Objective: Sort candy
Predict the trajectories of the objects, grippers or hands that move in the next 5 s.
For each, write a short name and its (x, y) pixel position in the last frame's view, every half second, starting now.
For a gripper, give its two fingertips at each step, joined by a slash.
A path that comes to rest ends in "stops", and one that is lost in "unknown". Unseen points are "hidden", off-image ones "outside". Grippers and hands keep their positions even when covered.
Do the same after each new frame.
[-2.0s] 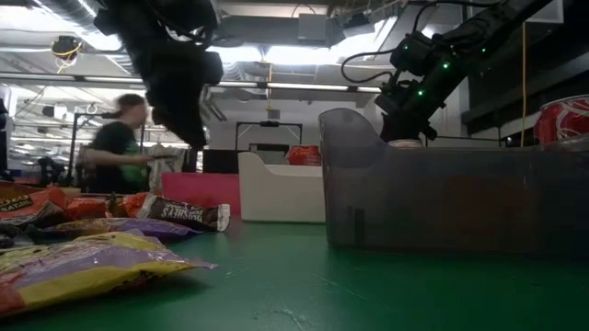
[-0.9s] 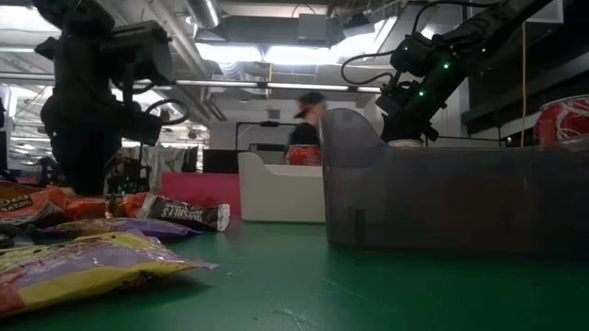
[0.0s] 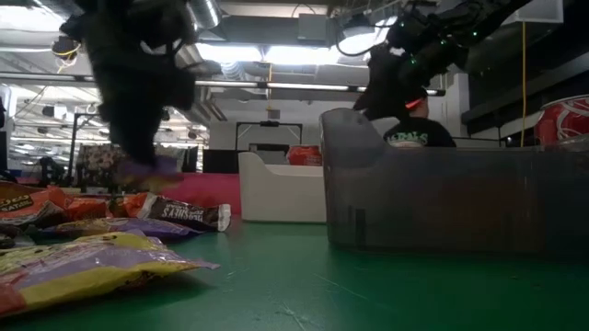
small purple and yellow candy packet: (149, 173) (234, 111) (271, 73) (286, 51) (296, 35) (299, 34) (305, 42) (336, 87) hidden hidden hidden
robot's left gripper: (155, 176)/(155, 176) (236, 111)/(236, 111) (276, 70)/(276, 70) (284, 53)/(284, 53) (292, 32)/(292, 32) (292, 32)/(292, 31) (289, 38)/(293, 29) (283, 53)/(289, 42) (280, 60)/(286, 51) (257, 90)/(260, 79) (212, 111)/(217, 99)
robot's right gripper: (354, 107)/(358, 117) (340, 79)/(341, 93) (317, 47)/(320, 62) (308, 17)/(311, 34) (307, 17)/(312, 33) (309, 25)/(310, 26) (310, 26)/(310, 26) (352, 79)/(352, 79) (378, 132)/(378, 132) (378, 148)/(378, 148) (377, 148)/(380, 148)

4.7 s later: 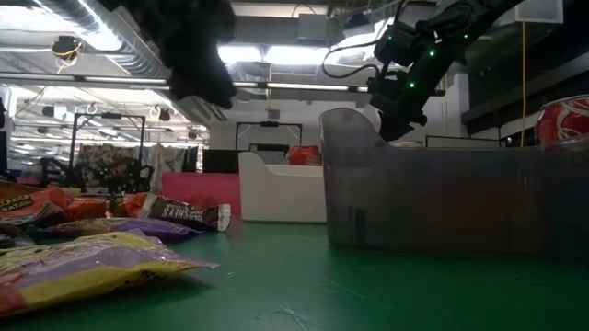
robot's left gripper: (229, 108)/(232, 96) (206, 110)/(211, 97) (168, 136)/(179, 124) (151, 194)/(166, 189) (149, 220)/(164, 219) (156, 220)/(162, 220) (170, 205)/(175, 203) (237, 113)/(240, 108) (286, 101)/(289, 98) (285, 131)/(295, 124) (285, 130)/(295, 124)
robot's right gripper: (379, 148)/(379, 148) (376, 148)/(381, 148) (376, 148)/(381, 148) (376, 148)/(381, 148) (376, 148)/(381, 148) (395, 127)/(399, 128) (422, 111)/(426, 112) (445, 118)/(447, 119) (453, 121)/(456, 122) (459, 127)/(465, 125) (480, 151)/(493, 148)

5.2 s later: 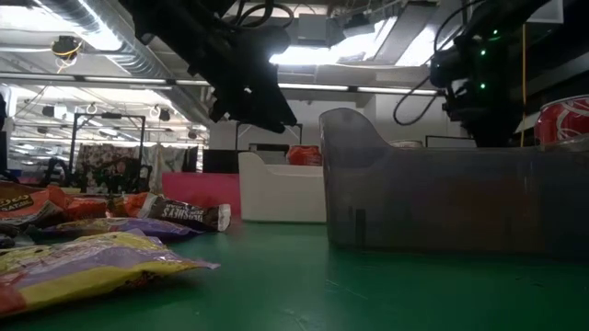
orange candy packet: hidden hidden hidden hidden hidden hidden hidden (473, 143) (420, 122) (354, 96) (318, 101)
robot's left gripper: (285, 130)/(295, 124) (286, 130)/(295, 124) (286, 130)/(295, 124) (286, 130)/(295, 124) (286, 130)/(295, 124) (285, 130)/(295, 124) (284, 130)/(293, 125) (282, 120)/(292, 115) (259, 86)/(263, 72) (217, 60)/(212, 36) (187, 37)/(173, 9)
robot's right gripper: (488, 160)/(502, 157) (497, 183)/(510, 179) (503, 215)/(515, 208) (506, 218)/(515, 212) (508, 216)/(512, 214) (521, 212)/(524, 210) (509, 192)/(511, 190) (480, 149)/(484, 149) (407, 91)/(409, 95) (338, 59)/(337, 64) (318, 102)/(318, 106)

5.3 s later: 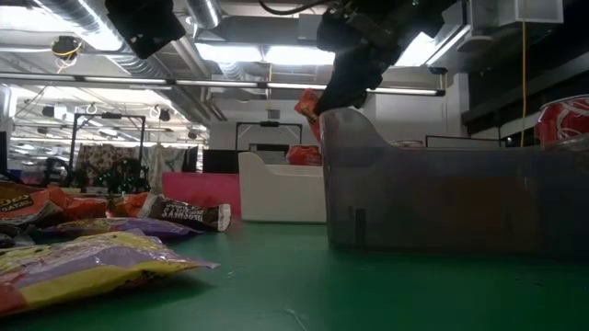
brown Hershey's bar: (184, 213) (184, 213) (184, 213) (184, 213) (184, 212) (194, 203) (221, 166) (301, 86) (339, 42) (410, 110) (507, 230)
robot's left gripper: (179, 32)/(164, 1) (184, 29)/outside (198, 111)/(188, 98) (202, 192)/(196, 194) (212, 220)/(209, 225) (210, 223)/(208, 225) (244, 172)/(243, 172) (310, 96)/(311, 94) (362, 40)/(367, 31) (366, 25)/outside (242, 61)/(236, 23)
robot's right gripper: (317, 109)/(317, 112) (318, 107)/(318, 116) (324, 101)/(323, 115) (351, 50)/(342, 73) (395, 33)/(385, 49) (438, 74)/(433, 83) (448, 79)/(445, 89) stops

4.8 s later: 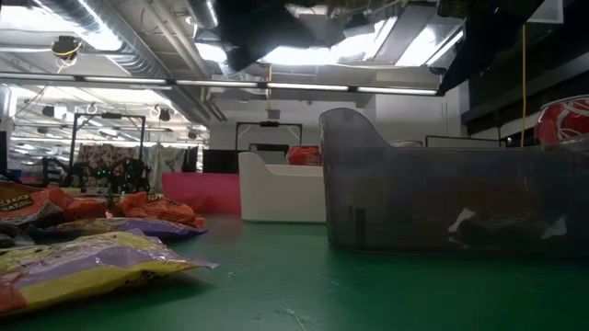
yellow and lilac candy packet: (87, 270) (87, 270) (87, 270) (95, 271) (163, 180) (232, 89) (227, 140) (222, 169) hidden hidden hidden
robot's left gripper: (307, 41)/(306, 5) (139, 89)/(114, 52) (122, 227)/(87, 222) (115, 288)/(96, 294) (172, 211)/(172, 211) (248, 96)/(248, 96) (232, 138)/(232, 138) (222, 149)/(226, 151) (231, 139)/(234, 138) (207, 132)/(208, 125) (186, 156)/(186, 147)

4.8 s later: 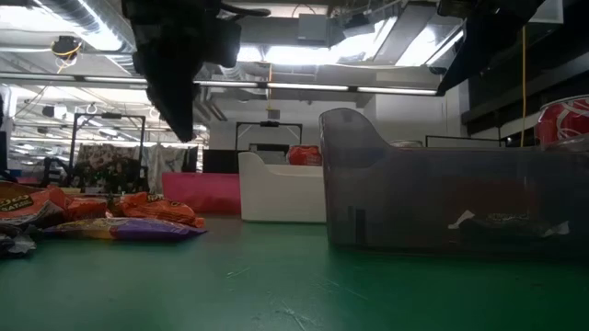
orange Reese's packet: (158, 210) (158, 210) (186, 191) (214, 173) (241, 154) (306, 103) hidden hidden hidden hidden hidden
robot's left gripper: (187, 142)/(187, 135) (166, 192)/(164, 186) (138, 229)/(133, 227) (147, 232)/(145, 232) (222, 168)/(221, 166) (296, 115)/(297, 114) (292, 122)/(297, 120) stops
robot's right gripper: (448, 82)/(444, 89) (448, 82)/(444, 89) (448, 82)/(444, 89) (448, 82)/(444, 89) (443, 83)/(441, 88) (438, 85)/(439, 84) (436, 101)/(444, 98) (428, 122)/(438, 124) (448, 179)/(452, 178) (458, 199)/(455, 199) (454, 204)/(449, 204)

